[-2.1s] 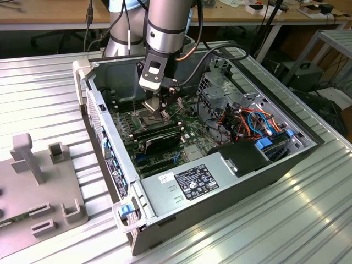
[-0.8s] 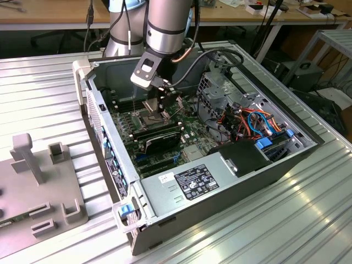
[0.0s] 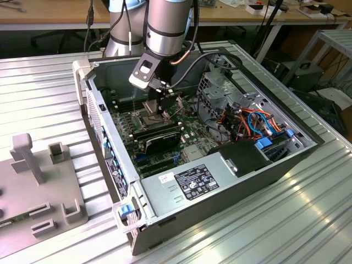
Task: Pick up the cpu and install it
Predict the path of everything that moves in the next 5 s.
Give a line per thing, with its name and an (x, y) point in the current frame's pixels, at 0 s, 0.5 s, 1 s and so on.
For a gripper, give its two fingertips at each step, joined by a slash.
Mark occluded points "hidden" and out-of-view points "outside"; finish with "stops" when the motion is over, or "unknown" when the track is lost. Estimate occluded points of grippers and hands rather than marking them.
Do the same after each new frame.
square silver CPU chip: (153, 107) (153, 107) (153, 108) (152, 109) (152, 111) (152, 112) (152, 113) stops
gripper: (160, 112)/(152, 100) (159, 112)/(152, 101) (159, 113)/(152, 101) (159, 113)/(151, 102) (158, 115)/(151, 104) (158, 117)/(151, 106) (158, 117)/(151, 106) (158, 118)/(151, 108) stops

